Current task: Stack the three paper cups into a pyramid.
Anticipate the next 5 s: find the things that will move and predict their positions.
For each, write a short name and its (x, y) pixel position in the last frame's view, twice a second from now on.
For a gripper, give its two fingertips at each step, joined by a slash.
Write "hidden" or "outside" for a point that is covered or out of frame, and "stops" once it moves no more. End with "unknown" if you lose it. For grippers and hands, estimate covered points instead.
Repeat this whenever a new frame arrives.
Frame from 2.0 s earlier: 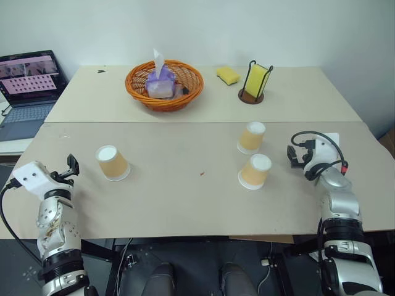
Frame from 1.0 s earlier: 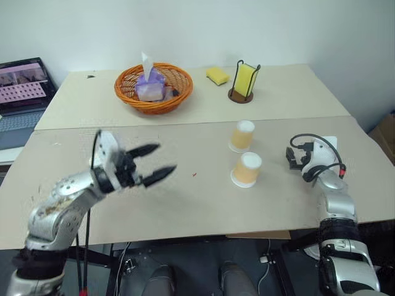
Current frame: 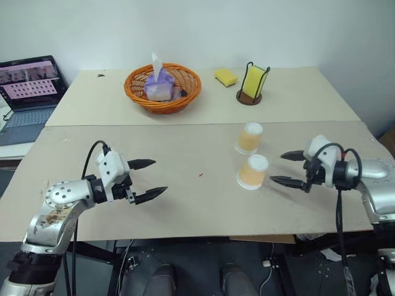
tan paper cup: (252, 172) (251, 174) (249, 173) (249, 172) (234, 164) (188, 154) (183, 167) (185, 168) (185, 168) (181, 168) (181, 168)
right gripper: (269, 177)/(280, 156) (257, 181)/(265, 160) (249, 173)/(258, 154) (245, 173)/(254, 154) (231, 164)/(240, 148) (183, 153)/(191, 135) (180, 165)/(186, 147) (200, 163)/(203, 142) (248, 160)/(267, 148) (244, 140)/(267, 134) (241, 132)/(260, 127)

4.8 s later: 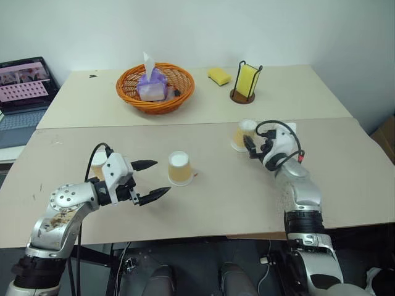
tan paper cup: (244, 136) (242, 134) (241, 129) (240, 123) (215, 188) (211, 169) (202, 165) (202, 165) (202, 165) (207, 165) (207, 165)
left gripper: (158, 162)/(172, 187) (157, 161)/(171, 185) (156, 162)/(171, 186) (156, 162)/(170, 187) (156, 163)/(171, 187) (154, 160)/(170, 184) (153, 159)/(169, 184) (152, 159)/(169, 183) (153, 159)/(169, 183) (118, 139)/(150, 146) (97, 156)/(130, 158)
right gripper: (244, 136)/(264, 131) (236, 126)/(253, 122) (235, 121)/(252, 115) (233, 116)/(252, 107) (211, 189)/(216, 168) (205, 170)/(211, 151) (195, 165)/(202, 147) (193, 171)/(204, 150) (198, 162)/(204, 142) (215, 128)/(225, 108) (220, 156)/(228, 135)

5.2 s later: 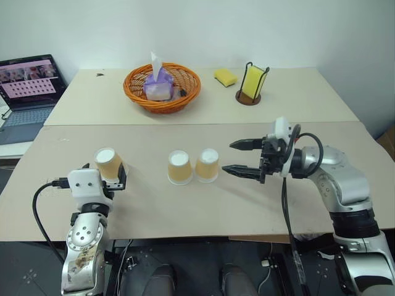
tan paper cup: (111, 165) (112, 165) (112, 165) (129, 143) (166, 89) (197, 115) (196, 126) (195, 136) (194, 138) stops
left gripper: (88, 163)/(122, 162) (91, 157)/(123, 156) (94, 151)/(125, 151) (114, 124)/(137, 127) (151, 59)/(175, 68) (195, 84)/(207, 101) (199, 99)/(208, 118) (200, 112)/(208, 129) (199, 114)/(207, 132) (198, 116)/(205, 136) (199, 117)/(206, 137)
right gripper: (222, 168)/(229, 146) (222, 167)/(230, 145) (223, 166)/(232, 145) (223, 165)/(233, 145) (223, 164)/(235, 145) (230, 167)/(244, 150) (233, 166)/(248, 150) stops

